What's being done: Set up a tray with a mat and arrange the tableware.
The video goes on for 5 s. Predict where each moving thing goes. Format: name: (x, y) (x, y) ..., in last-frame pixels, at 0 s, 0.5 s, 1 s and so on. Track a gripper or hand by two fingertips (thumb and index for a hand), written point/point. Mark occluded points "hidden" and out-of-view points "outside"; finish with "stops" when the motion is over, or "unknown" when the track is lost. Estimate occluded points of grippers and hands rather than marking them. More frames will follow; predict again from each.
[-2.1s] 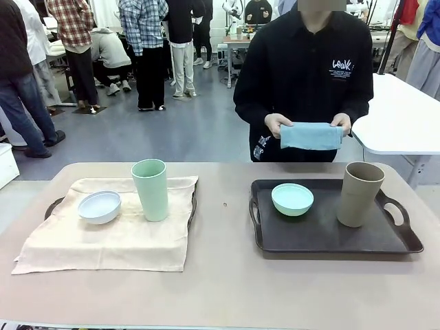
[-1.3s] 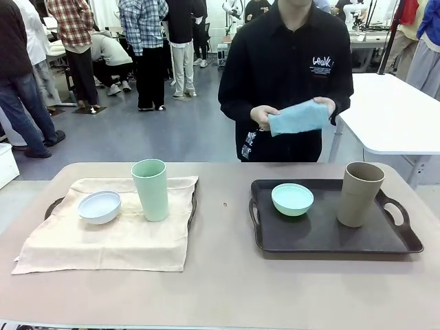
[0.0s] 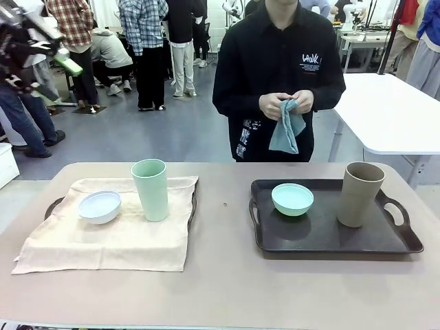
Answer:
blue cloth mat: (287, 128) (292, 128) (290, 127) (287, 129) (289, 133) (286, 135) (288, 135) (294, 137) (286, 123) (287, 120) (294, 120)
hand on the left: (290, 97)/(283, 107) (287, 99)/(282, 108) (284, 101)/(280, 109) (285, 99)/(284, 108) (285, 102)/(283, 109) (290, 103)/(287, 109) (272, 102)/(271, 109) (248, 107)/(245, 113) (248, 81)/(250, 88) (287, 57)/(289, 64) (287, 71)/(288, 77)
hand on the right: (291, 98)/(292, 105) (288, 99)/(290, 105) (289, 98)/(292, 104) (292, 99)/(296, 105) (295, 102)/(298, 107) (291, 103)/(294, 109) (309, 101)/(312, 105) (342, 102)/(345, 107) (337, 117)/(338, 121) (315, 133)/(312, 135) (317, 108)/(315, 112)
robot's left gripper: (78, 75)/(59, 101) (89, 62)/(66, 85) (198, 87)/(166, 91) (206, 95)/(175, 97) (227, 110)/(197, 111) (260, 127)/(232, 125) (263, 128)/(234, 126) (288, 144)/(259, 144) (292, 147)/(263, 147) (278, 173)/(251, 172) (279, 176)/(252, 176)
robot's right gripper: outside outside outside outside outside (424, 166)/outside (416, 167)/(436, 174) (392, 174)/(409, 188) (390, 175)/(406, 190) (374, 173)/(386, 189) (354, 180)/(369, 195)

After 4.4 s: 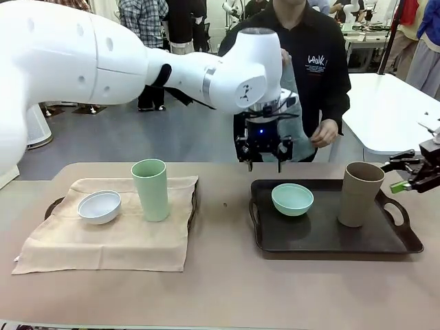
mint green bowl: (292, 199) (292, 199) (292, 199) (292, 199) (292, 199) (292, 199) (292, 199) (292, 199) (292, 199) (294, 197) (296, 184)
tall brown cup: (360, 195) (357, 195) (354, 196) (352, 196) (351, 197) (351, 197) (345, 195) (341, 195) (339, 196) (339, 196) (364, 172)
blue cloth mat: (286, 120) (293, 120) (300, 120) (290, 119) (268, 118) (280, 123) (278, 125) (280, 130) (284, 134) (289, 133) (288, 119)
hand on the left: (287, 54)/(289, 61) (287, 68)/(288, 75) (287, 82)/(288, 88) (280, 84)/(282, 90) (280, 76)/(279, 82) (284, 80)/(281, 87) (276, 88)/(276, 95) (263, 90)/(263, 98) (254, 91)/(253, 98) (243, 88)/(240, 94) (233, 74)/(230, 80)
hand on the right: (314, 138)/(311, 140) (317, 113)/(315, 116) (319, 88)/(318, 93) (317, 82)/(318, 88) (297, 83)/(299, 88) (292, 82)/(291, 88) (295, 91)/(295, 97) (308, 94)/(306, 100) (325, 97)/(323, 102) (345, 86)/(343, 94) (353, 72)/(349, 80)
robot's left gripper: (280, 168)/(253, 168) (279, 177)/(252, 176) (279, 175)/(252, 175) (282, 188)/(256, 188) (283, 190)/(257, 190) (284, 196)/(258, 195) (285, 206)/(260, 204) (281, 207)/(262, 205) (276, 204)/(271, 204) (277, 199)/(275, 199) (276, 192)/(275, 192)
robot's right gripper: (379, 174)/(393, 190) (356, 178)/(369, 193) (358, 186)/(375, 201) (354, 187)/(374, 202) (352, 187)/(372, 203) (346, 190)/(365, 205) (334, 192)/(351, 206) (328, 195)/(341, 206) (328, 200)/(334, 205) (329, 203)/(331, 205) (343, 176)/(360, 192)

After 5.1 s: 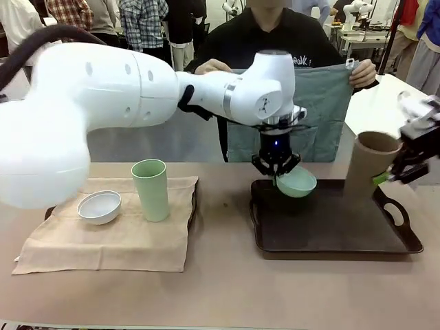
mint green bowl: (296, 181) (308, 140) (308, 137) (307, 139) (307, 139) (307, 139) (307, 139) (307, 139) (307, 151) (305, 183) (305, 190)
tall brown cup: (370, 166) (403, 138) (410, 132) (410, 131) (410, 131) (410, 131) (410, 131) (410, 131) (403, 142) (385, 169) (382, 174)
blue cloth mat: (287, 115) (293, 126) (312, 160) (328, 197) (335, 221) (336, 228) stops
hand on the left: (232, 70)/(228, 76) (241, 96)/(237, 103) (250, 156)/(253, 164) (260, 207)/(267, 218) (256, 223)/(255, 237) (249, 196)/(246, 209) (250, 175)/(247, 183) (256, 163)/(252, 168) (263, 152)/(259, 157) (266, 150)/(262, 154) (269, 148)/(265, 153)
hand on the right: (353, 69)/(350, 77) (368, 88)/(365, 95) (394, 147)/(401, 156) (417, 206)/(430, 214) (424, 224)/(436, 233) (391, 196)/(401, 203) (368, 175)/(373, 179) (348, 162)/(350, 165) (318, 151)/(316, 154) (305, 149)/(305, 152) (300, 151)/(302, 154)
robot's left gripper: (277, 185)/(276, 185) (287, 139)/(285, 139) (284, 144)/(282, 144) (285, 142)/(283, 143) (285, 142)/(283, 142) (285, 142)/(283, 142) (285, 142)/(283, 142) (285, 142)/(283, 142) (285, 142)/(283, 143) (284, 184)/(283, 184) (285, 193)/(284, 193)
robot's right gripper: (354, 164)/(371, 182) (391, 130)/(413, 153) (391, 130)/(413, 153) (392, 130)/(413, 153) (392, 130)/(413, 153) (392, 130)/(414, 153) (392, 130)/(414, 153) (392, 130)/(414, 153) (392, 130)/(414, 153) (370, 163)/(388, 184) (364, 172)/(382, 193)

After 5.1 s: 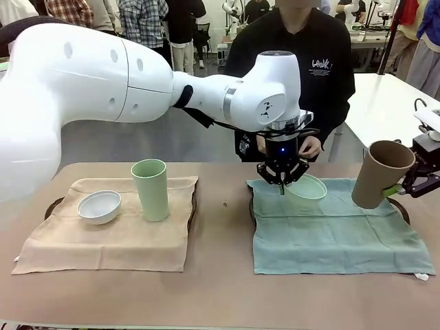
mint green bowl: (305, 190) (302, 198) (300, 200) (299, 203) stops
tall brown cup: (382, 174) (367, 188) (363, 190) (359, 193) stops
hand on the left: (269, 148)/(266, 153) (254, 151)/(249, 156) (251, 148)/(246, 152) (248, 144)/(244, 149) (247, 142)/(243, 147) (248, 142)/(244, 147) (250, 144)/(246, 149) (250, 145)/(246, 149) (245, 145)/(242, 149) (239, 146)/(236, 150) (234, 146)/(231, 150)
hand on the right: (299, 152)/(302, 155) (301, 161)/(307, 166) (299, 161)/(303, 166) (296, 161)/(300, 166) (295, 161)/(299, 166) (296, 161)/(300, 166) (295, 162)/(299, 166) (293, 162)/(297, 166) (289, 162)/(294, 166) (284, 161)/(289, 166) (281, 161)/(285, 166)
robot's left gripper: (285, 193)/(283, 194) (283, 202)/(282, 203) (285, 205)/(284, 205) (291, 203)/(277, 205) (296, 203)/(269, 206) (293, 198)/(261, 201) (269, 166)/(236, 168) (227, 126)/(188, 123) (220, 121)/(180, 117) (223, 121)/(184, 117) (224, 121)/(185, 117)
robot's right gripper: (363, 172)/(382, 194) (349, 185)/(368, 207) (345, 191)/(363, 211) (344, 191)/(363, 212) (354, 195)/(370, 213) (381, 191)/(393, 206) (426, 155)/(428, 169) (394, 133)/(392, 135) (376, 128)/(374, 129) (379, 129)/(377, 131) (380, 127)/(370, 127)

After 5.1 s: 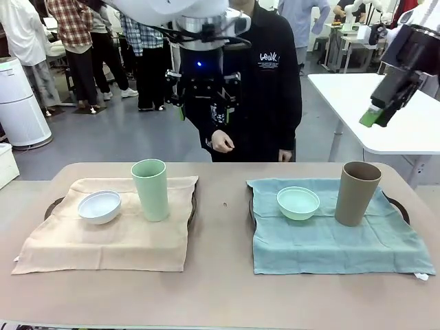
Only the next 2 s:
hand on the left: (233, 146)/(230, 151) (236, 148)/(233, 152) (238, 150)/(235, 154) stops
robot's left gripper: (224, 119)/(184, 118) (168, 96)/(128, 101) (133, 66)/(104, 91) (81, 77)/(59, 111) (11, 83)/(6, 127)
robot's right gripper: (380, 125)/(363, 124) (391, 124)/(362, 126) (403, 122)/(384, 105) outside outside

